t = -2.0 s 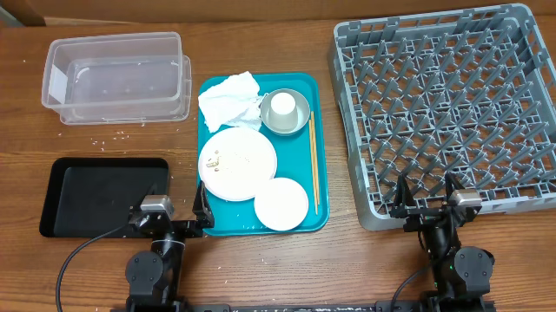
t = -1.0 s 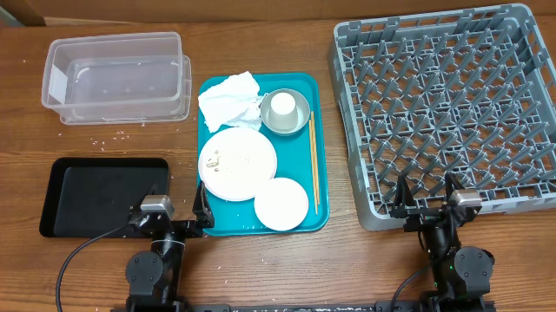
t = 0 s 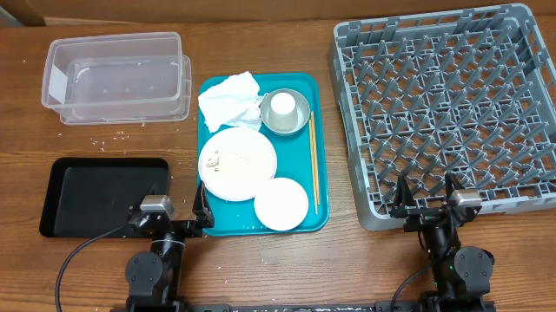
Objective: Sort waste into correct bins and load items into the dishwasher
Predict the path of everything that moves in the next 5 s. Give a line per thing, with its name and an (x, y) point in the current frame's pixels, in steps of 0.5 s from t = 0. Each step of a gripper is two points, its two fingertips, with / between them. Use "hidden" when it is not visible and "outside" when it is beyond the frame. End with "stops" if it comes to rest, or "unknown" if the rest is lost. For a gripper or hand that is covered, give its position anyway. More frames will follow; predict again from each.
crumpled white napkin: (230, 101) (230, 101) (230, 101) (230, 101) (230, 101) (230, 101) (233, 103) (225, 72) (168, 66) (98, 78) (99, 87)
robot's left gripper: (157, 184)/(201, 182) (156, 167)/(197, 178) (132, 98)/(193, 107) (178, 38)/(229, 50) (213, 81)/(243, 90) (222, 107)/(248, 117) (237, 108)/(238, 108) (232, 73)/(232, 73) (150, 43)/(150, 43) (101, 62)/(123, 44) (189, 64)/(210, 62)

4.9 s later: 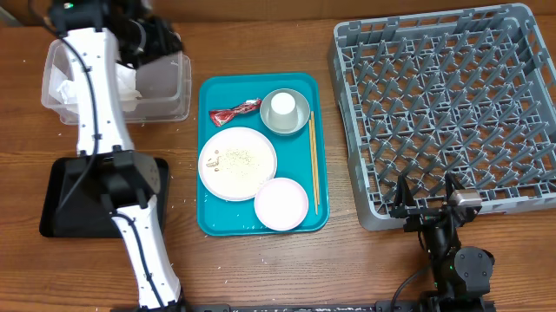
red wrapper: (235, 111) (235, 111) (235, 109) (235, 105) (214, 84) (155, 57) (126, 89) stops
robot's left gripper: (170, 58)/(191, 51) (224, 82)/(245, 90) (229, 99)/(247, 113) (235, 107)/(242, 112) (238, 70)/(238, 70) (136, 39)/(136, 39) (104, 66)/(123, 31) (8, 95)/(29, 46) (15, 105)/(36, 57) stops
robot's right gripper: (402, 176)/(447, 173) (402, 176)/(447, 173) (402, 176)/(447, 173) (402, 176)/(447, 173) (402, 176)/(447, 173) (402, 176)/(447, 173) (402, 176)/(447, 173) (398, 175)/(441, 170) (445, 194)/(452, 165) (425, 111)/(466, 103) (279, 155)/(322, 137)

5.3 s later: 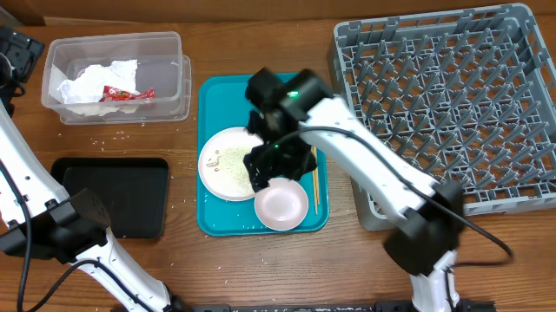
pale pink bowl: (281, 204) (281, 204) (281, 204) (281, 190) (361, 75) (417, 45) (433, 56) (436, 67) (441, 77) (441, 81) (444, 86)
robot's right gripper: (258, 191)/(289, 179) (242, 214)/(269, 202) (253, 217)/(269, 210) (264, 211)/(264, 211) (343, 49)/(343, 49) (422, 32)/(422, 32) (446, 36)/(446, 36) (453, 56)/(452, 60) (495, 41)/(503, 56) (436, 49)/(442, 52) (456, 86)/(457, 86)

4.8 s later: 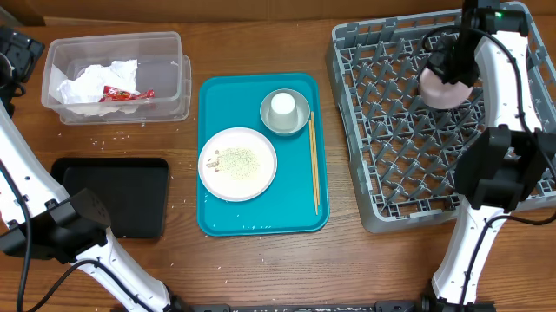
white cup: (283, 108) (283, 108) (283, 108) (283, 108) (283, 108) (283, 108) (283, 108) (280, 109) (280, 109) (281, 111) (363, 62)
robot's right gripper: (441, 77)/(441, 77) (427, 50)/(440, 59) (271, 76)/(313, 73) (267, 106)/(306, 96) (266, 115)/(301, 109) (273, 110)/(301, 106) (290, 65)/(323, 66) (262, 116)/(298, 111) (263, 107)/(296, 103) (272, 110)/(296, 106) (354, 40)/(382, 46)

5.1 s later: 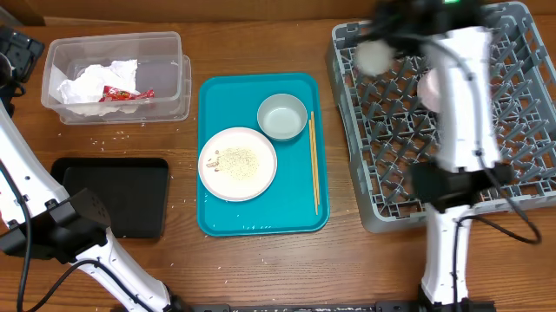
white cup: (375, 55) (451, 80) (486, 113) (481, 128) (479, 130) (479, 130) (479, 130) (478, 131) (478, 132) (473, 134) (472, 134)
robot's right gripper: (378, 33)/(406, 41) (465, 53)/(489, 68) (499, 94)/(522, 112) (482, 101)/(518, 127) (497, 66)/(502, 69) (503, 89)/(503, 89) (493, 96)/(493, 96) (491, 102)/(491, 102) (496, 114)/(496, 114) (485, 108)/(485, 108) (390, 41)/(415, 54)

